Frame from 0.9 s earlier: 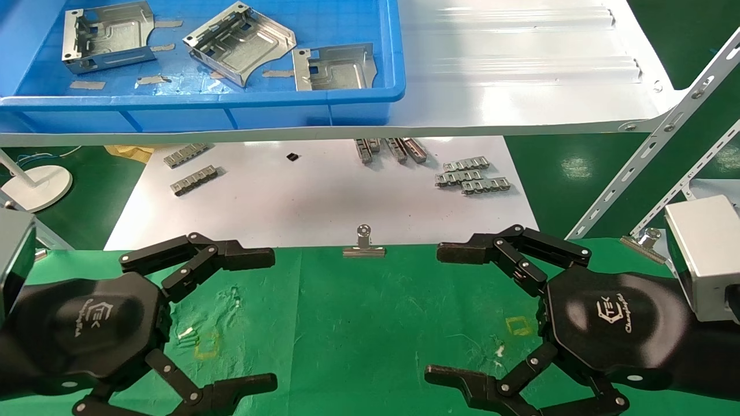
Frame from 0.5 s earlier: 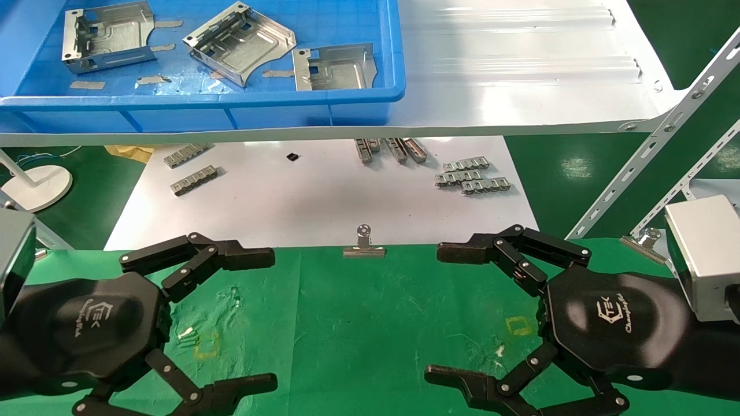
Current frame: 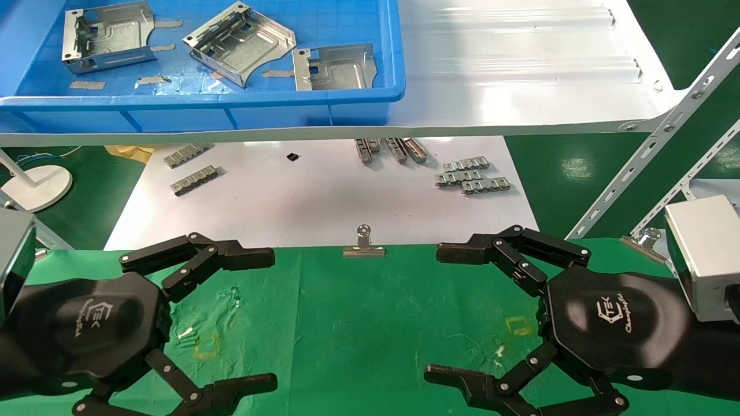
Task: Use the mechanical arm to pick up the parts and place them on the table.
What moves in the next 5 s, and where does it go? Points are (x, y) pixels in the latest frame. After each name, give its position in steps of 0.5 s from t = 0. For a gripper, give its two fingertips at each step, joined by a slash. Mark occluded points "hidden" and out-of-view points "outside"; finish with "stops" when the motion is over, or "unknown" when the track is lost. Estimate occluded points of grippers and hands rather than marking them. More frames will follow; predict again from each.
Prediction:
stamped metal bracket: (239, 44) (239, 44) (239, 44) (239, 44) (239, 44) (239, 44) (239, 44) (234, 42) (223, 23) (210, 19) (181, 57)
robot's left gripper: (289, 371)/(285, 268) (289, 371)/(285, 268) (289, 371)/(285, 268) (289, 362)/(284, 261) (290, 116)/(260, 56) (267, 8)/outside (249, 26)/(208, 0) (241, 21)/(213, 4) (228, 4)/outside outside outside
robot's right gripper: (495, 351)/(491, 255) (488, 341)/(486, 261) (476, 318)/(476, 277) (473, 302)/(473, 291) (473, 299)/(473, 294) (473, 299)/(473, 294) (473, 301)/(473, 291) (476, 317)/(476, 277) (487, 339)/(485, 262) (495, 350)/(491, 255) (496, 351)/(491, 255)

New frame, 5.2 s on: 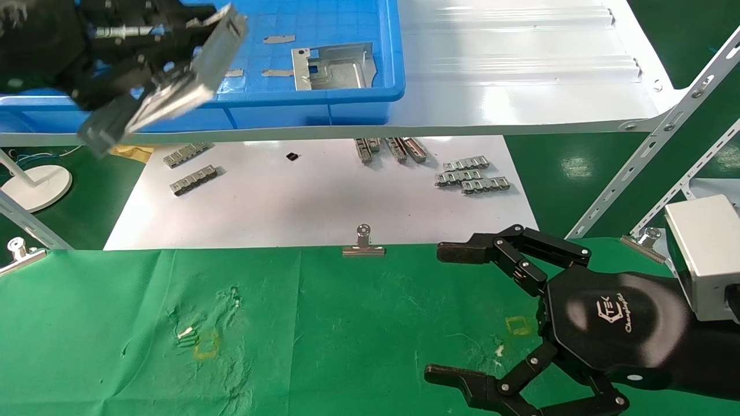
stamped metal bracket: (165, 80) (150, 283) (169, 305) (187, 327) (202, 344) stops
robot's left gripper: (221, 27)/(218, 17) (228, 234)/(228, 225) (244, 311)/(245, 305) (239, 318)/(240, 313) (239, 315)/(238, 305) (238, 289)/(230, 261) (242, 296)/(228, 250) (258, 299)/(244, 241) (271, 307)/(259, 239) (281, 333)/(274, 249) (289, 376)/(286, 271)

